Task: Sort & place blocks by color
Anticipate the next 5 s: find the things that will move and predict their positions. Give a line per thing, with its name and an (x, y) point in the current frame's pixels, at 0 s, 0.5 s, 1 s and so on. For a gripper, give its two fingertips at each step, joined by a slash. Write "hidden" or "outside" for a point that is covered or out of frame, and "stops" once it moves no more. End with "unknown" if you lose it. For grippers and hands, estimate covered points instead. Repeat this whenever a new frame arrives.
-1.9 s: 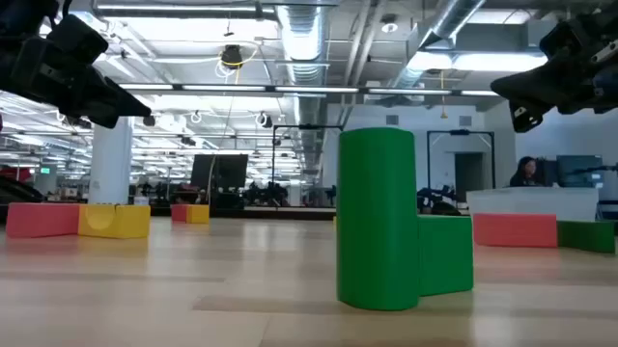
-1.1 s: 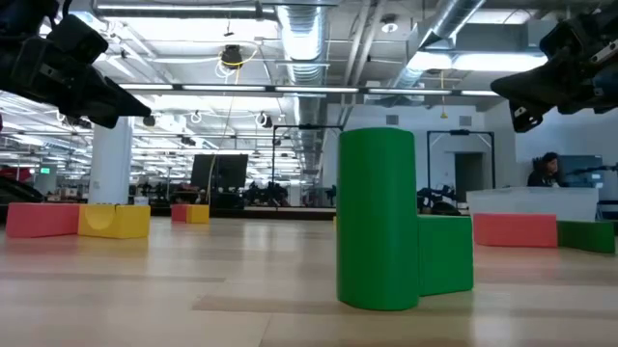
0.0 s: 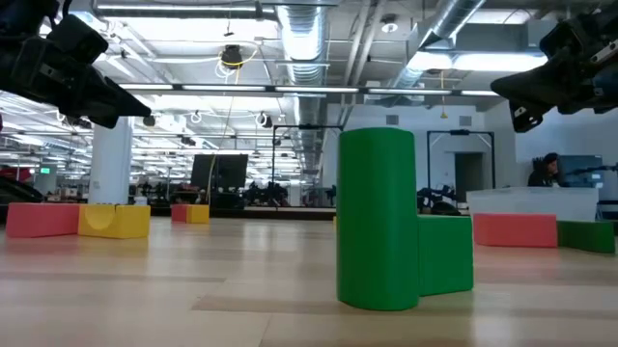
robot's left gripper: (148, 117)/(148, 117) (153, 121)/(153, 121) (154, 119)/(154, 119) (158, 20)/(158, 20) (142, 26)/(142, 26) (174, 75)/(174, 75) (186, 116)/(188, 104) (221, 94)/(226, 76) (239, 112)/(248, 99) (267, 125)/(277, 118) (272, 100)/(276, 88)
robot's right gripper: (493, 89)/(491, 91) (493, 89)/(491, 91) (489, 42)/(488, 44) (502, 75)/(503, 77) (477, 109)/(478, 109) (512, 178)/(519, 181) (537, 214)/(578, 220) (518, 200)/(558, 209) (556, 187)/(600, 201) (571, 201)/(616, 212) (570, 180)/outside

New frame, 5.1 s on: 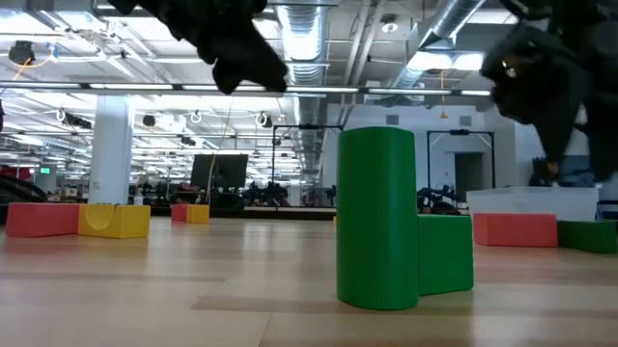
green cylinder block: (378, 219) (378, 219) (378, 219) (378, 219) (378, 219) (379, 217) (377, 217) (376, 217) (425, 114) (451, 97) (487, 125)
green rectangular block: (435, 254) (435, 254) (435, 254) (435, 254) (435, 254) (446, 253) (449, 252) (449, 252) (488, 250) stops
robot's left gripper: (285, 89)/(285, 76) (363, 85)/(363, 56) (382, 127)/(392, 94) (367, 159)/(357, 118) (372, 174)/(350, 147) (423, 160)/(428, 149) (415, 181)/(426, 150) (393, 208)/(389, 198) (427, 111)/(432, 98) (447, 87)/(453, 81) (498, 106)/(504, 100)
robot's right gripper: (549, 160)/(600, 179) (525, 81)/(548, 109) (563, 55)/(566, 90) (616, 45)/outside (582, 54)/(595, 87) (583, 53)/(594, 87) (606, 43)/(609, 80) (607, 43)/(609, 80) outside/(608, 39) outside outside/(471, 14)

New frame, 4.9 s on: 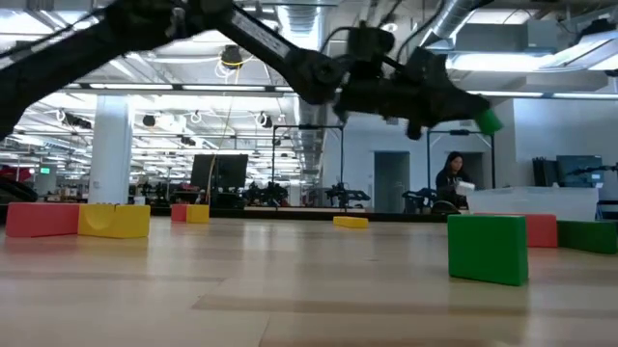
green cylinder block: (485, 117) (494, 159) (485, 198) hidden hidden hidden hidden hidden hidden hidden hidden
robot's left gripper: (486, 107)/(491, 102) (493, 150)/(502, 146) (504, 154)/(516, 147) (493, 135)/(504, 131) (485, 180)/(490, 182) (482, 192)/(492, 192) (473, 217)/(483, 218) (493, 190)/(504, 185) (501, 169)/(540, 164) (482, 207)/(515, 205) (500, 217)/(532, 216)
robot's right gripper: outside/(470, 11) outside/(479, 16) outside/(477, 21) (467, 4)/(486, 29) (472, 12)/(492, 35) (471, 11)/(492, 34) (470, 10)/(491, 33) (471, 10)/(491, 33) (470, 10)/(491, 33) (475, 4)/(494, 30) (475, 4)/(494, 29)

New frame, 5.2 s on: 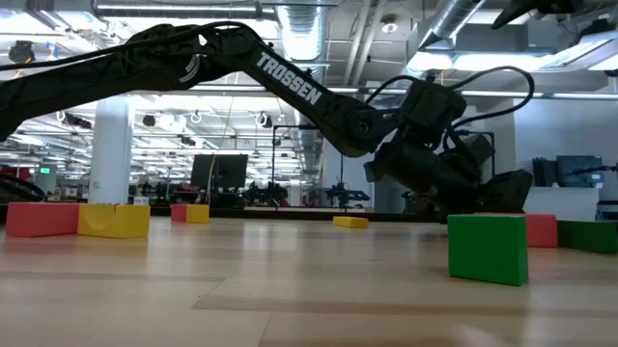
green cylinder block: hidden hidden (513, 150) (491, 119) (461, 19) (453, 5) (430, 38) (402, 84) (349, 107) (227, 51) hidden
robot's left gripper: (502, 228)/(534, 229) (521, 227)/(535, 229) (499, 152)/(509, 151) (482, 119)/(490, 113) (457, 24)/(460, 16) outside (466, 13)/(470, 4) (409, 112)/(413, 104) (339, 119)/(346, 110) (184, 44)/(183, 30) outside
robot's right gripper: (475, 4)/(495, 29) (475, 4)/(494, 29) (466, 0)/(485, 26) (471, 15)/(493, 36) outside/(500, 6) outside/(485, 5) outside/(488, 6) outside outside/(504, 4) outside/(502, 12) outside/(447, 29)

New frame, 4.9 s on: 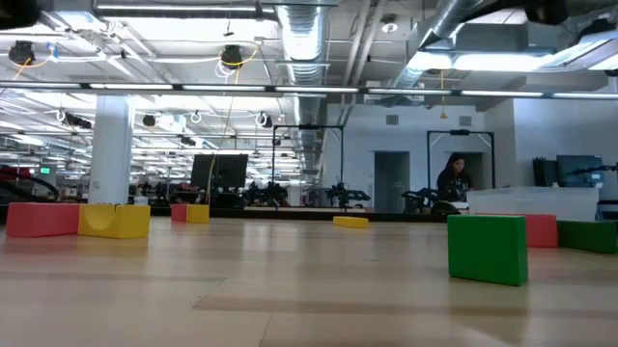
dark green block: (586, 236) (586, 236) (586, 236) (586, 236) (586, 236) (497, 131) (409, 26) (366, 7) (334, 9) (303, 11) (75, 32)
red rectangular block: (515, 230) (515, 230) (515, 230) (515, 230) (515, 230) (499, 230) (483, 229) stops
robot's left gripper: outside outside outside (37, 82)/outside (94, 85)/(74, 43) (133, 99)/(133, 69) (275, 13)/outside outside outside outside (113, 42)/(113, 38)
robot's right gripper: outside/(457, 20) (416, 46)/(448, 81) (523, 144)/(553, 145) (570, 200)/(585, 192) (571, 253)/(599, 246) (611, 228)/(616, 227) (399, 35)/(401, 42) outside outside outside (330, 24)/(338, 53)

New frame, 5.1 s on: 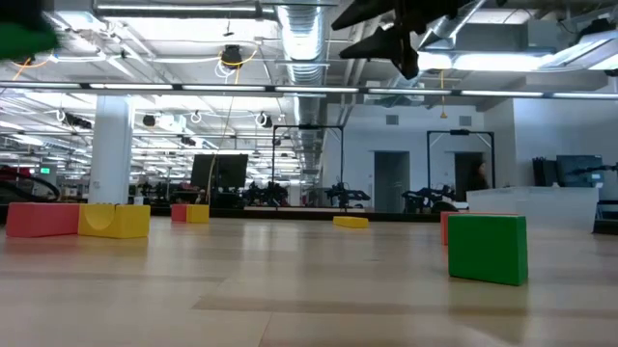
green rectangular block: (488, 250) (488, 250) (488, 250) (488, 250) (488, 250) (488, 250) (488, 250) (487, 250) (487, 250) (432, 186) (304, 56)
robot's left gripper: (35, 37)/(34, 32) outside outside outside (69, 57)/(68, 19) (171, 56)/(174, 29) (155, 75)/(145, 56) (156, 78)/(153, 57) (161, 79)/(164, 58) (164, 80)/(165, 60) (236, 48)/(248, 18)
robot's right gripper: (332, 26)/(340, 55) (348, 54)/(354, 70) (383, 95)/(394, 109) (448, 164)/(464, 178) (411, 140)/(425, 160) (427, 145)/(414, 177) (516, 195)/(439, 192) (528, 221)/(433, 209) (559, 249)/(445, 238) (455, 230)/(416, 228) (298, 30)/(298, 33)

